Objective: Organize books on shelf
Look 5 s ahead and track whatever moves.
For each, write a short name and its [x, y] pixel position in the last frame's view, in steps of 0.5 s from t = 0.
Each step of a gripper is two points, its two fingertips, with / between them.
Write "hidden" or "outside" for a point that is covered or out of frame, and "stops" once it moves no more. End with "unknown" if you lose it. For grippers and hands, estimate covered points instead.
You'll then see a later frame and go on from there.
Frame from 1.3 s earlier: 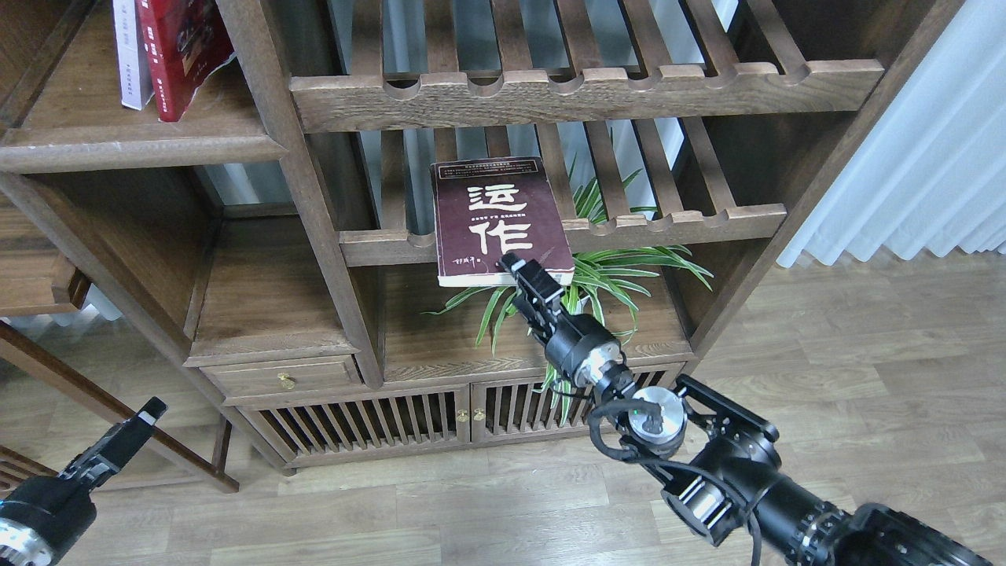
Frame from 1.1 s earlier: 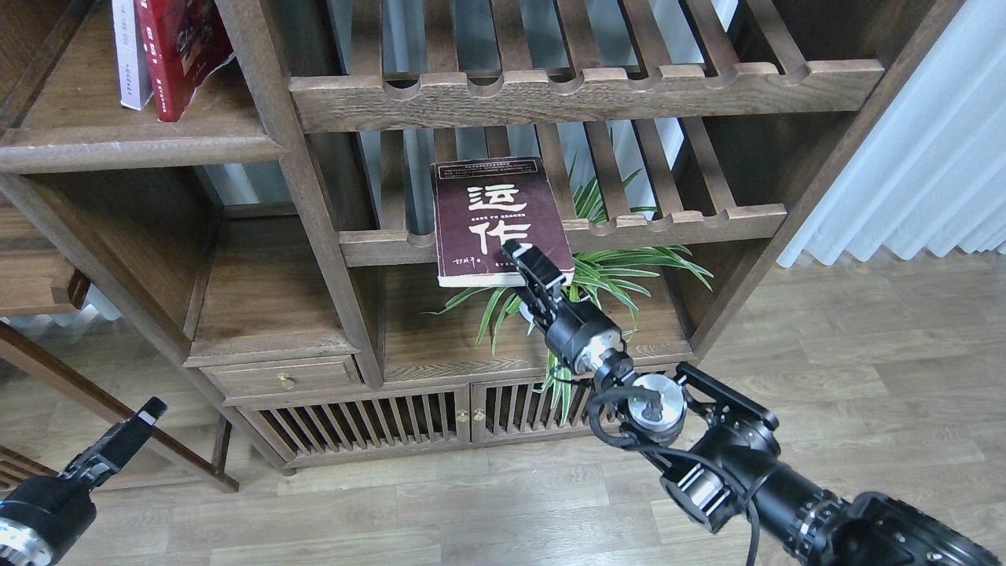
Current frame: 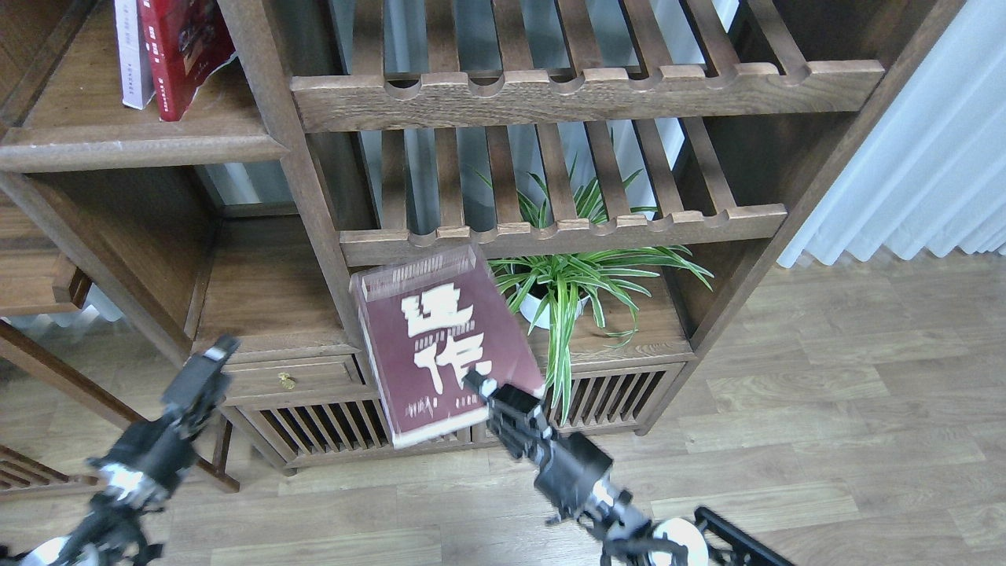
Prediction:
maroon book with white Chinese characters: [445, 346] [454, 407] [441, 433] [424, 453] [420, 462] [417, 469] [292, 355] [172, 227] [57, 88] hidden hidden
robot's left gripper: [199, 335]/[265, 370] [299, 317]/[361, 350] [276, 392]/[335, 427] [315, 427]/[364, 458] [367, 424]/[400, 447] [383, 446]/[384, 447] [249, 341]/[249, 341] [203, 196]/[203, 196] outside outside outside
robot's right gripper: [463, 373]/[463, 373] [466, 444]/[465, 444] [465, 454]/[465, 455] [447, 477]/[447, 477] [440, 492]/[440, 493] [442, 491]/[440, 493] [466, 479]/[430, 539] stops

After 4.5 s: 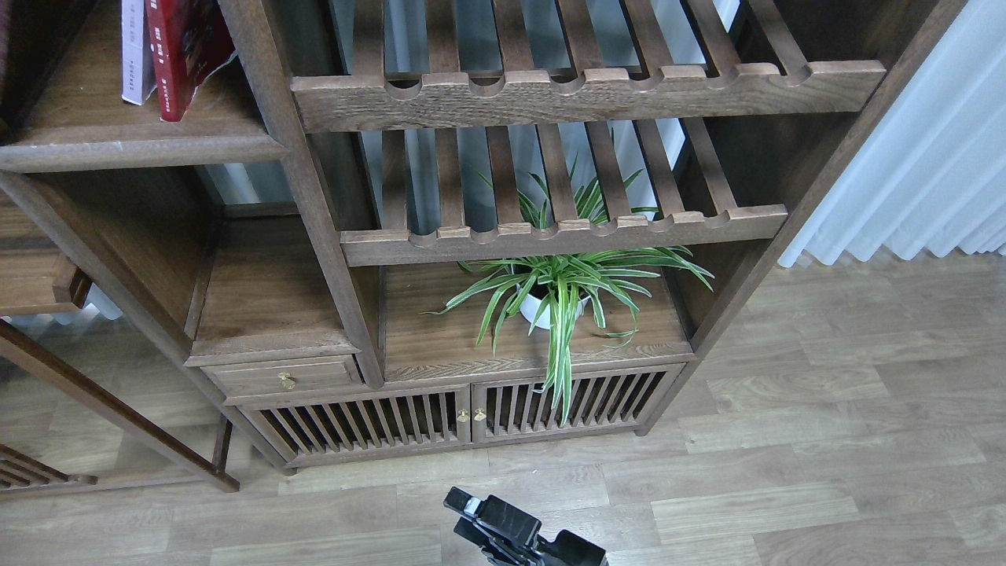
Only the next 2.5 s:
maroon book with white Chinese characters: hidden hidden [40, 4] [68, 37] [84, 58] [86, 57]
robot's right gripper: [467, 481]/[431, 541] [466, 480]/[430, 540] [466, 478]/[429, 539] [466, 478]/[429, 539] [467, 477]/[430, 537] [494, 415]/[452, 467]

